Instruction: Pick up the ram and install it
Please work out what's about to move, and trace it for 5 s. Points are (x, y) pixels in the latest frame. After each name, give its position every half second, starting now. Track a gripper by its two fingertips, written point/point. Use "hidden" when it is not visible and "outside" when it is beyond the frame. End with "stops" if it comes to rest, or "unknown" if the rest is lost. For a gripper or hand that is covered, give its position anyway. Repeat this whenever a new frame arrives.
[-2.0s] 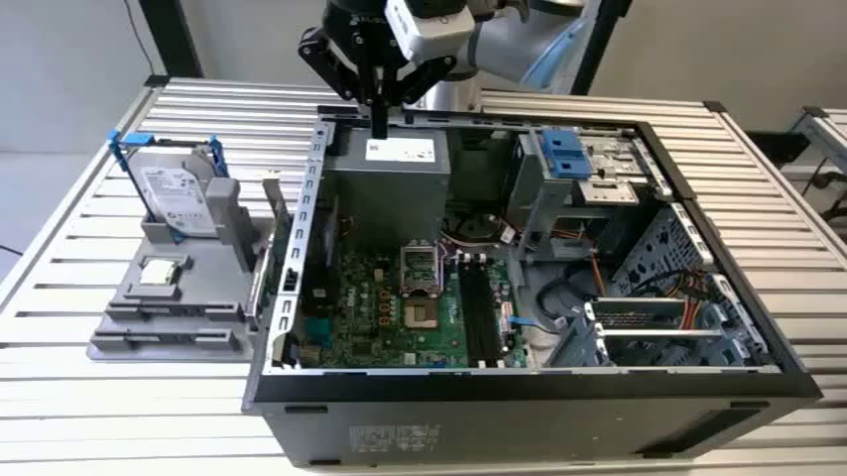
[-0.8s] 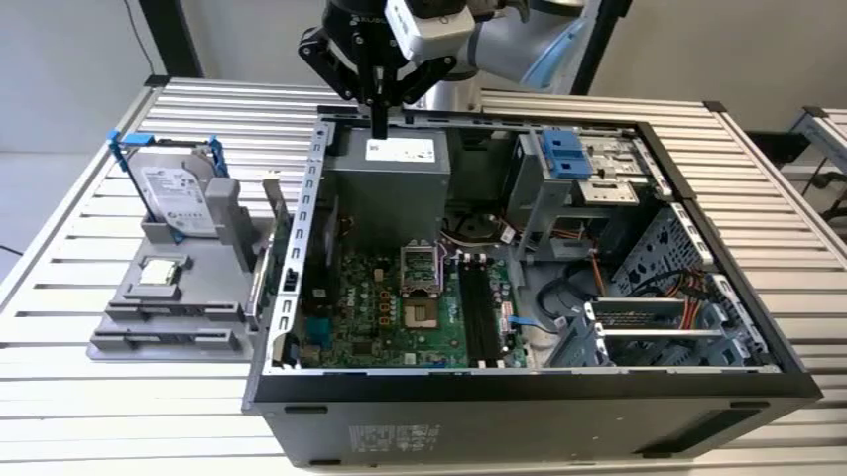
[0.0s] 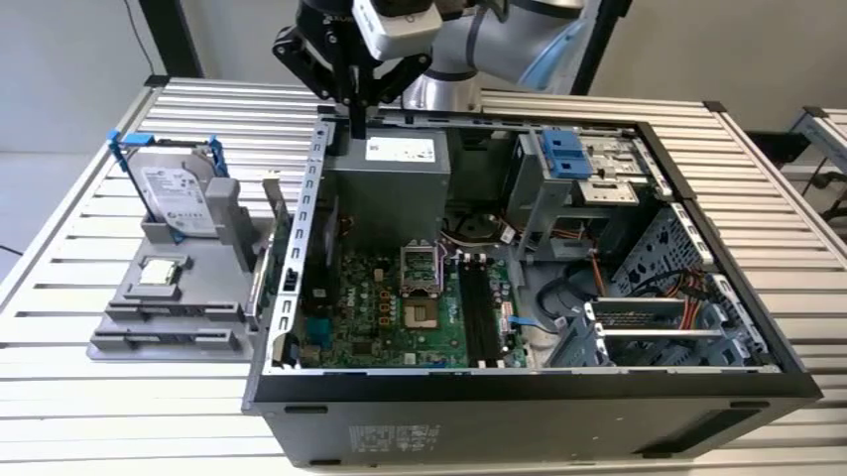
gripper: (358, 133)/(358, 133) (335, 133)/(335, 133) (312, 132)/(312, 132) (289, 132)/(289, 132) (267, 131)/(267, 131) (245, 131)/(245, 131) (226, 131)/(226, 131) (207, 131)/(207, 131) (189, 130)/(189, 130) (173, 130)/(173, 130) (155, 130)/(155, 130)

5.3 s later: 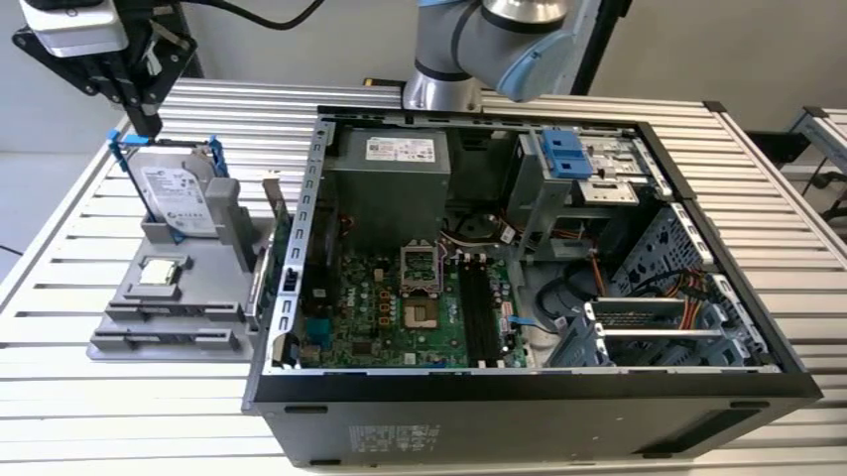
gripper: (145, 130)/(145, 130) (140, 134)/(140, 134) (131, 152)/(131, 152) (123, 171)/(123, 171) (114, 192)/(114, 192) (103, 215)/(103, 215) stops

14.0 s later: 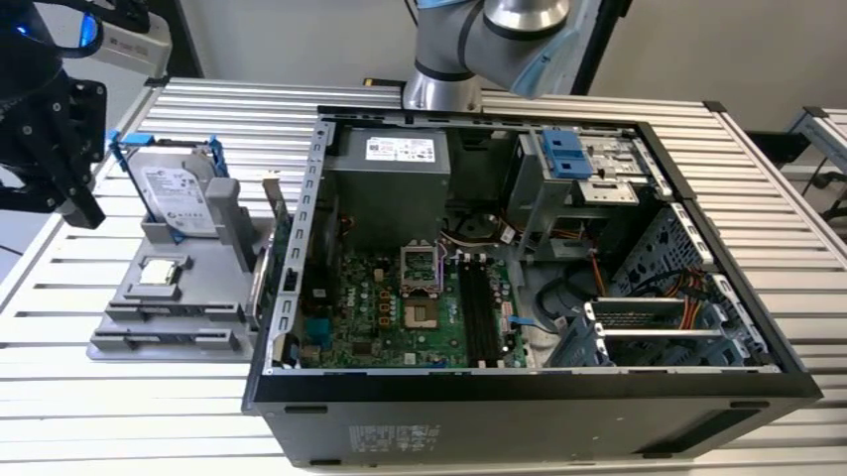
gripper: (88, 221)/(88, 221) (91, 219)/(91, 219) (102, 206)/(102, 206) (100, 205)/(100, 205) (97, 205)/(97, 205) (93, 205)/(93, 205) (96, 155)/(65, 239) (96, 157)/(64, 241) (105, 163)/(66, 246) (109, 172)/(68, 254) (117, 177)/(76, 258)

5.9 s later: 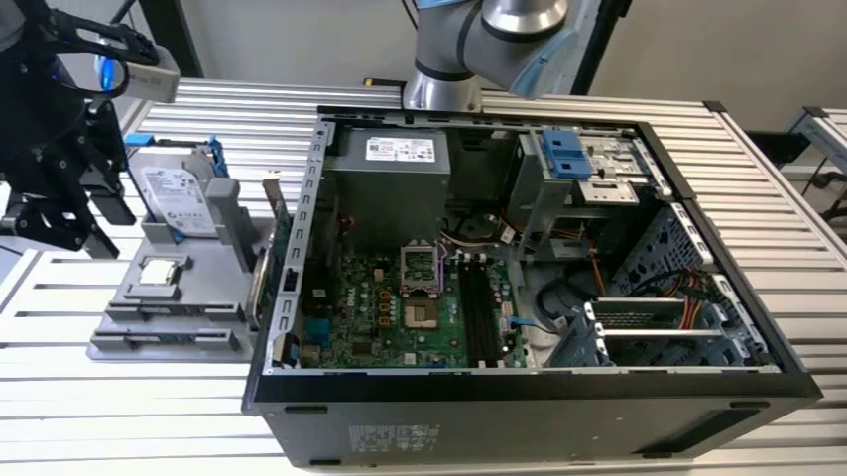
gripper: (127, 191)/(85, 271) (130, 201)/(89, 281) (133, 210)/(93, 290) (135, 221)/(96, 302) (138, 228)/(99, 309) (134, 234)/(95, 314) (135, 240)/(98, 320) (139, 246)/(103, 325) (144, 252)/(109, 330) (152, 257)/(119, 335) (158, 263)/(126, 340)

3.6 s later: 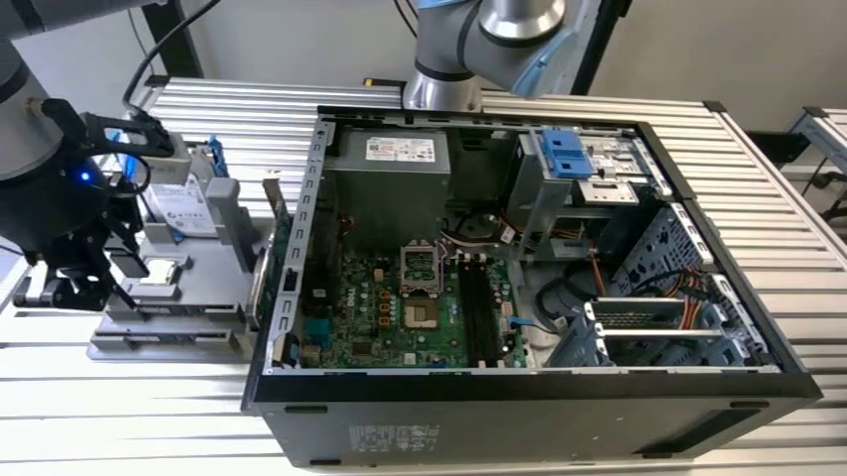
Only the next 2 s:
gripper: (139, 247)/(104, 326) (145, 253)/(111, 331) (153, 258)/(121, 336) (158, 264)/(127, 341) (162, 269)/(132, 345)

